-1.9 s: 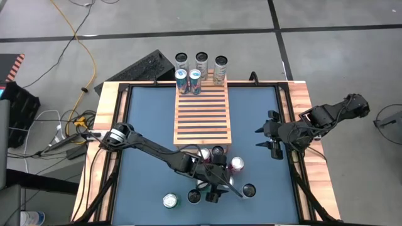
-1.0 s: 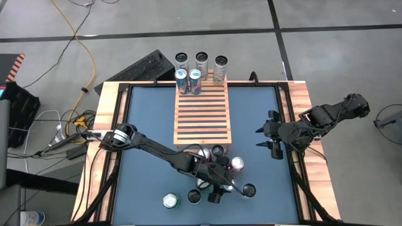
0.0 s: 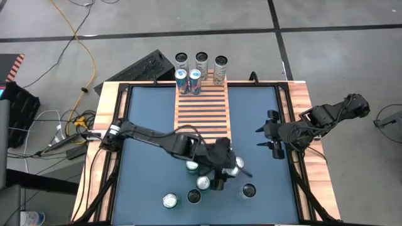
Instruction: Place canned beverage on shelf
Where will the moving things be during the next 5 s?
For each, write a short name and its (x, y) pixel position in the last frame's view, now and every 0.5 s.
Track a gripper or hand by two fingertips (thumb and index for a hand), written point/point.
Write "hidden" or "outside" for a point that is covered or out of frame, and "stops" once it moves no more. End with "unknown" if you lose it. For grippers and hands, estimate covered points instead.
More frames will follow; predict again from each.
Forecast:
blue and silver Red Bull can: (231, 170) (231, 131) (224, 114) (218, 97) (211, 80) stops
robot's left gripper: (237, 162)/(236, 175) (237, 120)/(237, 133) (226, 82)/(226, 93) (218, 73)/(219, 84) (215, 69)/(216, 79) (215, 68)/(216, 77) (217, 69)/(218, 78) (216, 72)/(217, 80) stops
robot's right gripper: (257, 144)/(256, 133) (258, 144)/(256, 133) (255, 127)/(256, 116) (253, 118)/(256, 107) (253, 115)/(256, 104) stops

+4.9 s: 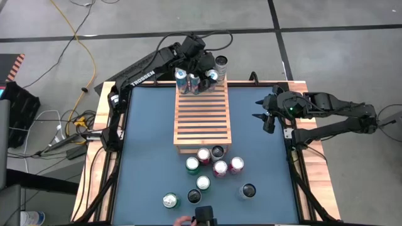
hand on the right: outside outside outside outside outside outside outside outside (266, 212)/(277, 204) (252, 195)/(258, 184) (243, 199)/(248, 188)
robot's left gripper: (215, 72)/(217, 82) (215, 72)/(218, 81) (216, 72)/(218, 82) (216, 65)/(219, 76) (208, 61)/(211, 75) (197, 58)/(200, 75) (195, 60)/(198, 78) (193, 57)/(196, 75) (188, 44)/(195, 60) (181, 39)/(192, 52) (181, 38)/(192, 52)
robot's right gripper: (253, 114)/(256, 104) (253, 114)/(256, 104) (253, 114)/(256, 104) (244, 107)/(247, 97) (222, 95)/(226, 85) (211, 91)/(215, 82) (209, 89)/(213, 81) (223, 75)/(229, 66) (233, 42)/(238, 36) (220, 41)/(221, 38) (213, 45)/(213, 45)

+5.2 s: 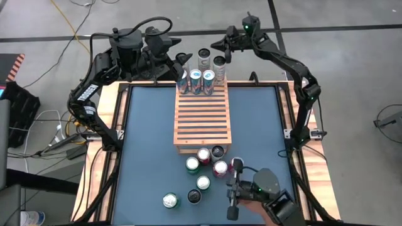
hand on the right: (239, 202)/(244, 191) (273, 216)/(279, 205) outside outside outside outside (254, 209)/(257, 195) (252, 200)/(256, 184) (269, 209)/(276, 195) (277, 214)/(282, 201) (284, 219)/(288, 207)
robot's left gripper: (181, 39)/(192, 53) (181, 39)/(192, 53) (181, 40)/(192, 53) (181, 41)/(191, 54) (181, 42)/(191, 55) (181, 42)/(191, 55) (180, 44)/(191, 56) (183, 46)/(194, 57) (194, 32)/(201, 44) (205, 39)/(209, 51) (205, 44)/(208, 55)
robot's right gripper: (211, 46)/(211, 46) (232, 44)/(232, 44) (232, 73)/(232, 73) (224, 78)/(224, 78) (221, 76)/(221, 76) (225, 69)/(225, 69) (218, 34)/(218, 34) (212, 40)/(212, 40) (233, 34)/(234, 32) (237, 47)/(238, 40) (238, 49)/(239, 42)

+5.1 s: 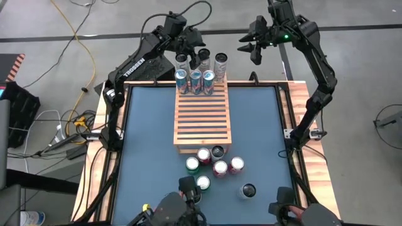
hand on the left: (190, 205)/(180, 193) (188, 203)/(178, 192) (188, 203)/(178, 192) (187, 204)/(176, 193) (185, 205)/(174, 193) (185, 209)/(174, 197) (184, 210)/(173, 199) (182, 211)/(171, 200) stops
hand on the right: (286, 220)/(290, 208) (286, 220)/(290, 208) (286, 220)/(290, 208) (285, 220)/(289, 208) (285, 220)/(289, 208) (285, 220)/(289, 208) (285, 220)/(289, 208) (285, 220)/(289, 208) (285, 220)/(289, 208) (283, 219)/(287, 206) (279, 213)/(283, 200)
robot's left gripper: (206, 45)/(209, 57) (204, 48)/(208, 59) (204, 48)/(207, 59) (204, 48)/(206, 58) (202, 48)/(205, 57) (201, 51)/(204, 60) (200, 52)/(203, 62) stops

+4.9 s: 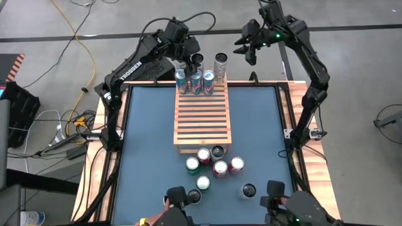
hand on the left: (180, 212)/(168, 200) (183, 212)/(170, 200) (176, 223)/(164, 214) outside outside outside outside outside outside outside outside
hand on the right: (278, 213)/(283, 200) (281, 211)/(286, 198) (277, 217)/(282, 202) (269, 218)/(271, 202) (259, 220)/(261, 204) (257, 221)/(257, 206) outside outside outside outside outside
robot's left gripper: (197, 52)/(200, 65) (199, 52)/(202, 65) (198, 45)/(202, 58) (188, 34)/(195, 49) (186, 33)/(193, 48) (186, 33)/(193, 48) (192, 41)/(196, 57) (199, 95)/(195, 112) (201, 128)/(198, 146) (233, 137)/(227, 153) (231, 145)/(224, 159)
robot's right gripper: (233, 52)/(234, 46) (236, 51)/(237, 44) (237, 55)/(238, 50) (232, 66)/(232, 66) (226, 70)/(226, 70) (220, 69)/(220, 69) (229, 55)/(229, 55) (255, 56)/(255, 56) (261, 77)/(261, 77) (265, 91)/(265, 91) (266, 94)/(266, 94)

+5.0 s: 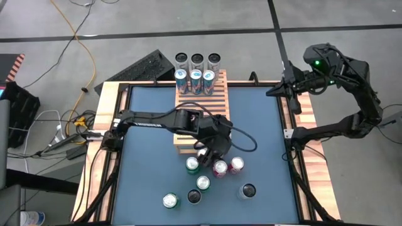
silver can with black lid: (217, 154) hidden hidden hidden hidden hidden (220, 153) (220, 145) (212, 127) (192, 108) (185, 96)
robot's left gripper: (231, 145)/(224, 159) (230, 148)/(220, 159) (223, 148)/(213, 158) (223, 148)/(213, 155) (224, 151)/(215, 157) (226, 146)/(217, 154) (226, 146)/(217, 155) (222, 138)/(214, 148) (212, 118)/(206, 129) (192, 98)/(186, 109) (187, 88)/(181, 99)
robot's right gripper: (266, 94)/(266, 94) (267, 96)/(267, 96) (266, 100)/(266, 100) (265, 101)/(265, 101) (265, 101)/(265, 101) (265, 101)/(265, 101) (265, 100)/(265, 100) (264, 99)/(264, 99) (261, 96)/(261, 96) (252, 89)/(252, 89) (237, 89)/(237, 89)

